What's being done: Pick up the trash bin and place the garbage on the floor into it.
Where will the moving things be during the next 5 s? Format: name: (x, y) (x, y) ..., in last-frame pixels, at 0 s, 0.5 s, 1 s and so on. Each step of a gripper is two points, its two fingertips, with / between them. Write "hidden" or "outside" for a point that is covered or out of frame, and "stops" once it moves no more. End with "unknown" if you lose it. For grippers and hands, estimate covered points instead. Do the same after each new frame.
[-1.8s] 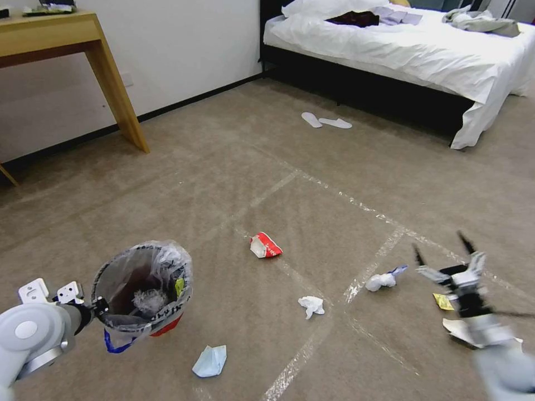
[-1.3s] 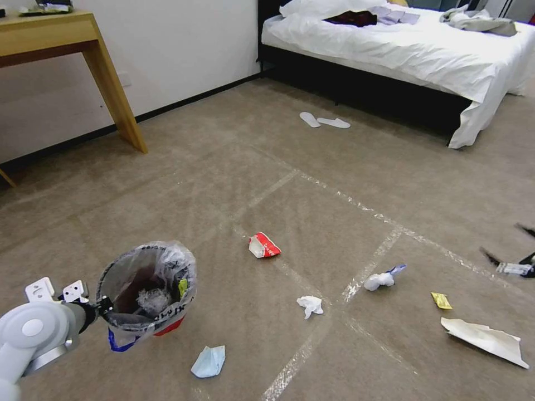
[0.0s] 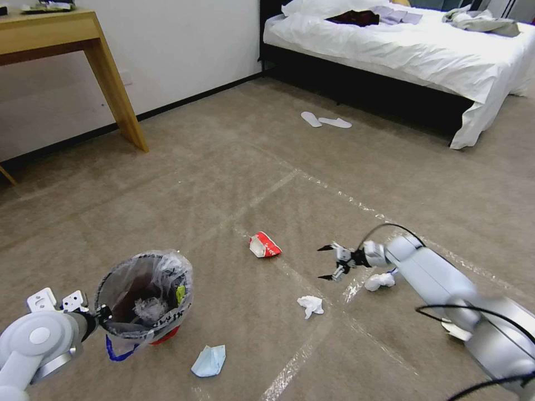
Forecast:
trash bin with plastic liner: (144, 300) (144, 298) (145, 295) (145, 293) (147, 293) (147, 292) (148, 291) (148, 291) (148, 290) (149, 289) (153, 287)
crumpled white tissue: (311, 306) (311, 306) (311, 306) (311, 306) (311, 306) (310, 307) (309, 308) (308, 310) (302, 306) (297, 285) (291, 219)
robot's left gripper: (110, 315)/(111, 315) (110, 313)/(111, 313) (112, 311)/(112, 310) (111, 309)/(111, 309) (113, 309)/(114, 309) (114, 309)/(114, 308) (114, 309)/(114, 308) (113, 308)/(113, 307) (113, 306)/(114, 305) (114, 305)/(114, 305) (119, 302)/(119, 301)
robot's right gripper: (324, 250)/(323, 277) (307, 265)/(315, 291) (316, 277)/(325, 303) (318, 288)/(324, 314) (316, 290)/(320, 316) (319, 292)/(321, 318) (320, 293)/(320, 319) (317, 300)/(316, 315) (315, 305)/(315, 310) (305, 298)/(305, 298) (316, 205)/(316, 205)

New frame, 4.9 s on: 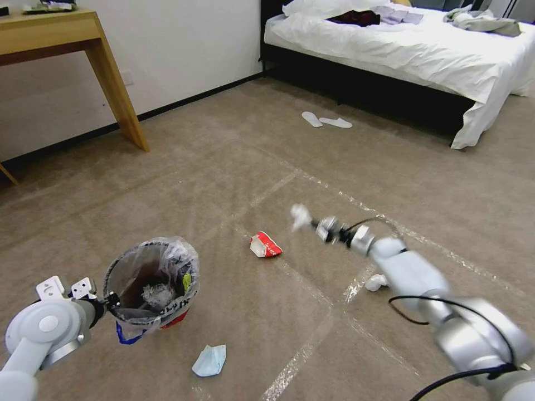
trash bin with plastic liner: (152, 287) (155, 287) (159, 287) (162, 287) (163, 286) (164, 287) (162, 286) (160, 286) stops
crumpled white tissue: (300, 216) (255, 229) (210, 241) (165, 254) (157, 266) (152, 270) (158, 285) (167, 303) stops
robot's left gripper: (118, 301)/(119, 301) (127, 300)/(127, 300) (130, 302)/(131, 301) (131, 303)/(131, 303) (131, 301)/(132, 301) (132, 302)/(133, 301) (132, 302)/(133, 302) (129, 302)/(130, 302) (126, 300)/(127, 300) stops
robot's right gripper: (308, 223)/(308, 223) (293, 173)/(293, 173) (213, 211)/(213, 211) (178, 252)/(178, 252) (170, 266)/(170, 266) (167, 268)/(167, 268) (158, 260)/(157, 277) (163, 250)/(162, 285) (174, 213)/(167, 251) (293, 127)/(261, 146) (417, 168)/(377, 170)

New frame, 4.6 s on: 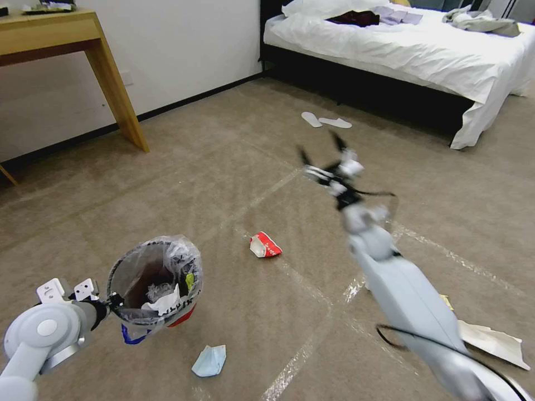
crumpled white tissue: (163, 302) (166, 302) (171, 300) (173, 299) (173, 298) (172, 298) stops
white and blue plastic wrapper: (384, 279) (384, 279) (384, 279) (384, 279) (384, 279) (384, 279) (385, 283) (390, 294) (395, 307) (401, 327) (409, 342)
crushed red paper cup: (265, 246) (265, 246) (265, 246) (265, 246) (265, 246) (265, 246) (265, 249) (265, 257) (265, 268) (266, 283) (266, 294)
robot's left gripper: (123, 301)/(124, 301) (124, 302)/(124, 302) (130, 299)/(131, 298) (132, 296)/(133, 295) (132, 296)/(133, 295) (132, 297)/(132, 296) (131, 297)/(131, 297) (131, 296)/(131, 296) stops
robot's right gripper: (317, 128)/(284, 144) (443, 186)/(400, 184) (501, 238)/(444, 230) (494, 255)/(438, 246) (482, 251)/(428, 243) (468, 248)/(415, 242) (462, 246)/(410, 241) (461, 246)/(409, 241) stops

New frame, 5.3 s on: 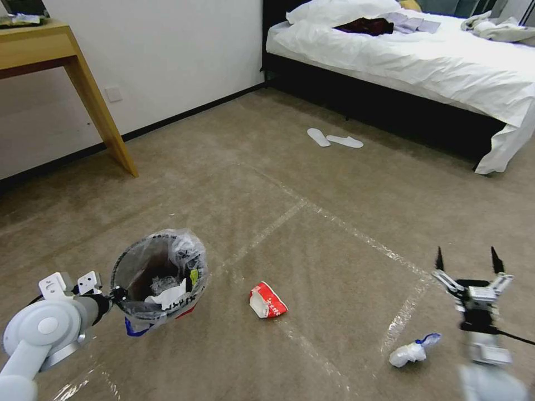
white and blue plastic wrapper: (414, 351) (414, 351) (414, 351) (414, 351) (414, 351) (414, 351) (414, 351) (414, 351) (413, 351) (407, 341) (375, 289)
robot's right gripper: (488, 249)/(434, 245) (528, 260)/(489, 285) (513, 297)/(502, 333) (479, 327)/(482, 365) (405, 305)/(406, 336) (409, 320)/(413, 352) (419, 333)/(424, 367) (412, 335)/(414, 367) (405, 343)/(406, 362) (402, 352)/(402, 352) (381, 279)/(381, 280)

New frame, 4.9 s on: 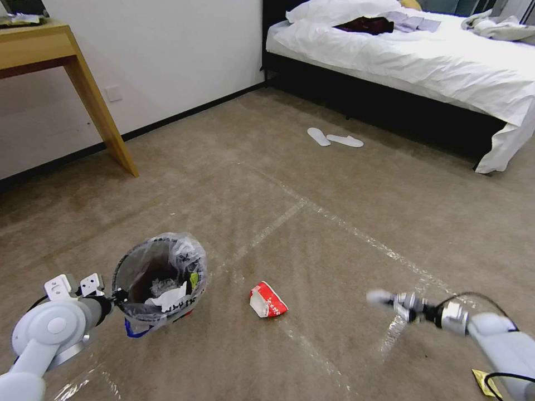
white and blue plastic wrapper: (389, 299) (318, 247) (248, 194) (209, 183) (190, 201) (171, 219) (165, 234) (165, 242) (164, 249) (163, 257) (165, 281)
robot's right gripper: (381, 303)/(381, 303) (375, 164)/(375, 164) (267, 147)/(267, 147) (189, 184)/(189, 184) (137, 207)/(137, 207) (155, 218)/(155, 218) (160, 234)/(160, 234) (155, 249)/(155, 249) (161, 258)/(161, 259) (159, 251)/(156, 271) (160, 250)/(155, 286)

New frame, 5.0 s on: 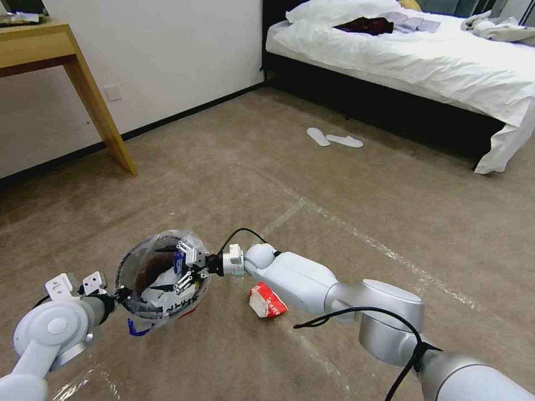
trash bin with plastic liner: (162, 278) (160, 278) (157, 280) (154, 283) (154, 286) (152, 288) (154, 288) (156, 286) stops
crumpled white tissue: (173, 297) (172, 297) (169, 299) (167, 302) (166, 304) (165, 306) (167, 306) stops
white and blue plastic wrapper: (165, 281) (162, 282) (160, 283) (157, 285) (156, 287) (154, 290) (156, 289) (158, 287) stops
robot's left gripper: (131, 293)/(131, 293) (128, 292)/(129, 291) (124, 294)/(124, 293) (123, 298)/(123, 298) (120, 301)/(121, 300) (120, 302)/(120, 302) (120, 305)/(120, 305) (123, 302)/(123, 301) (124, 302)/(124, 301) stops
robot's right gripper: (160, 250)/(155, 286) (136, 214)/(127, 254) (221, 78)/(189, 105) (364, 136)/(330, 145) (354, 206)/(334, 232) (301, 255)/(299, 285) (266, 264)/(271, 292) (270, 281)/(276, 308) (262, 292)/(267, 319) stops

